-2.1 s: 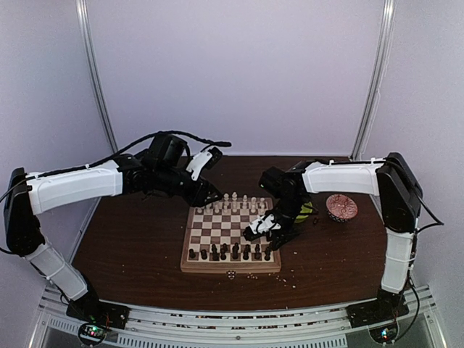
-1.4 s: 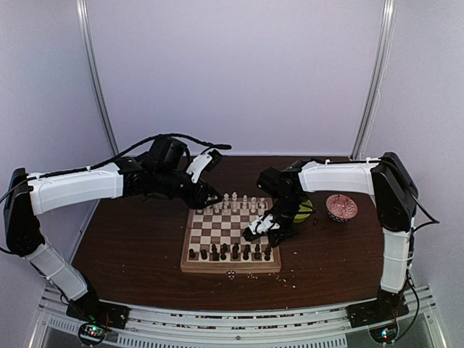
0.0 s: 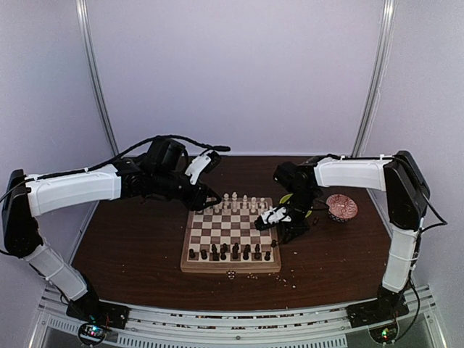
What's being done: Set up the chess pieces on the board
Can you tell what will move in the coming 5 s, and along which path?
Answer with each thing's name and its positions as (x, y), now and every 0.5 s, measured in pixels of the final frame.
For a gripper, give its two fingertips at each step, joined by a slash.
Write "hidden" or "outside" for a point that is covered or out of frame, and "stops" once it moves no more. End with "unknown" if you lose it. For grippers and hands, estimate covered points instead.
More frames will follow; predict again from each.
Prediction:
left gripper: (218, 202)/(221, 199) (221, 203)/(223, 200) (225, 214)/(228, 210) (229, 225)/(232, 221) (220, 216)/(224, 213) (210, 213)/(213, 209) stops
right gripper: (283, 244)/(280, 239) (282, 245)/(279, 240) (281, 242)/(278, 238) (279, 232)/(276, 227) (279, 220)/(276, 215) (284, 220)/(281, 215) (290, 226)/(286, 222) (286, 230)/(282, 227) (282, 232)/(278, 228) stops

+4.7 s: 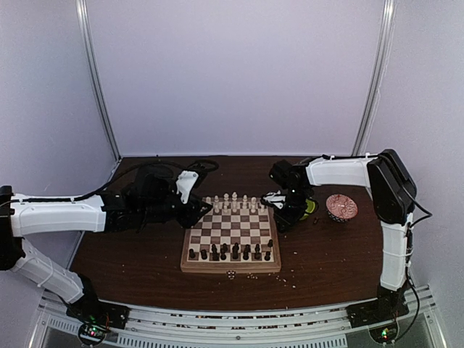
black pawn: (285, 232) (286, 232) (289, 231) (294, 230) (296, 230) (282, 217) (261, 205) (258, 205) (257, 206) (244, 208) (208, 236)
left gripper: (210, 210)/(213, 206) (210, 211)/(214, 207) (211, 212)/(214, 209) (211, 212)/(215, 209) (213, 214)/(216, 211) (232, 210)/(234, 205) (250, 205)/(251, 201) (254, 206)/(255, 202) (257, 206)/(258, 203) (243, 207)/(245, 204) (207, 236)/(210, 233)
right gripper: (283, 233)/(278, 230) (287, 234)/(282, 231) (291, 233)/(287, 231) (296, 231)/(293, 229) (297, 232)/(293, 230) (284, 221)/(282, 217) (264, 210)/(262, 207) (260, 211)/(258, 208) (259, 212)/(256, 209) (266, 216)/(263, 212) (277, 225)/(274, 223)

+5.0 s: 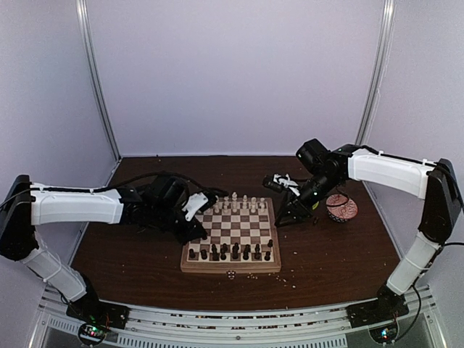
black pawn: (205, 238) (204, 243) (204, 247) stops
left gripper: (204, 238)/(207, 235) (203, 243)/(207, 240) (202, 247)/(207, 244) (202, 249)/(208, 245) (205, 233)/(211, 229) (213, 210)/(217, 206) (213, 207)/(216, 203) (213, 210)/(217, 206) (215, 212)/(219, 208) (218, 213)/(221, 210) (218, 214)/(222, 210)
right gripper: (278, 226)/(275, 223) (278, 229)/(275, 226) (278, 231)/(275, 228) (278, 232)/(275, 229) (294, 227)/(291, 224) (319, 229)/(316, 224) (325, 222)/(318, 219) (321, 224)/(314, 221) stops

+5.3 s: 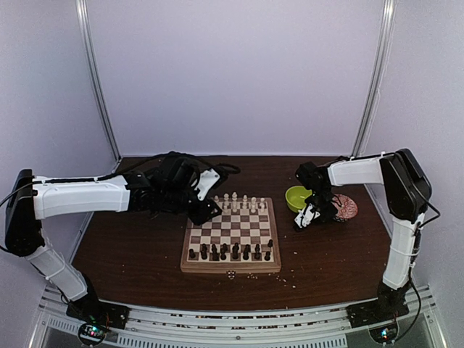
black pawn: hidden hidden hidden (264, 193) (244, 194) (242, 197) (242, 200) (232, 204) (204, 228) (191, 241) (193, 245)
left gripper: (219, 214)/(223, 210) (219, 213)/(223, 210) (221, 213)/(224, 210) (227, 213)/(230, 208) (238, 202)/(240, 198) (241, 200)/(242, 195) (243, 199)/(244, 195) (231, 201)/(233, 198) (204, 226)/(207, 224) (191, 240)/(194, 237) (192, 244)/(196, 241)
right gripper: (318, 223)/(313, 220) (317, 220)/(313, 218) (308, 214)/(304, 212) (266, 198)/(264, 195) (246, 201)/(244, 197) (244, 204)/(242, 201) (244, 207)/(241, 202) (256, 217)/(253, 211) (268, 225)/(265, 220) (274, 229)/(271, 225) (275, 230)/(272, 227)

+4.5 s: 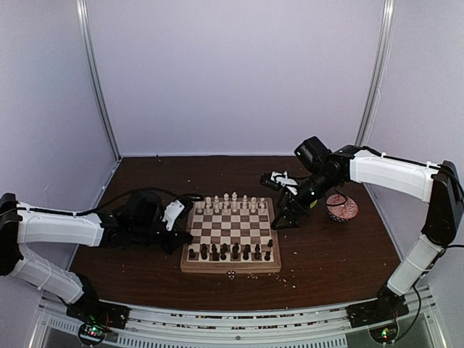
left gripper: (191, 240)/(194, 237) (192, 244)/(196, 241) (196, 246)/(200, 242) (196, 246)/(201, 243) (195, 246)/(201, 243) (194, 246)/(201, 241) (194, 243)/(200, 239) (194, 241)/(200, 236) (196, 237)/(201, 232) (197, 232)/(201, 228) (195, 218)/(199, 213)
right gripper: (274, 229)/(271, 225) (275, 231)/(272, 227) (276, 233)/(273, 230) (277, 235)/(274, 232) (278, 237)/(276, 233) (279, 238)/(276, 234) (279, 239)/(276, 235) (279, 240)/(276, 237) (276, 242)/(272, 239) (273, 244)/(269, 241) (283, 232)/(275, 228)

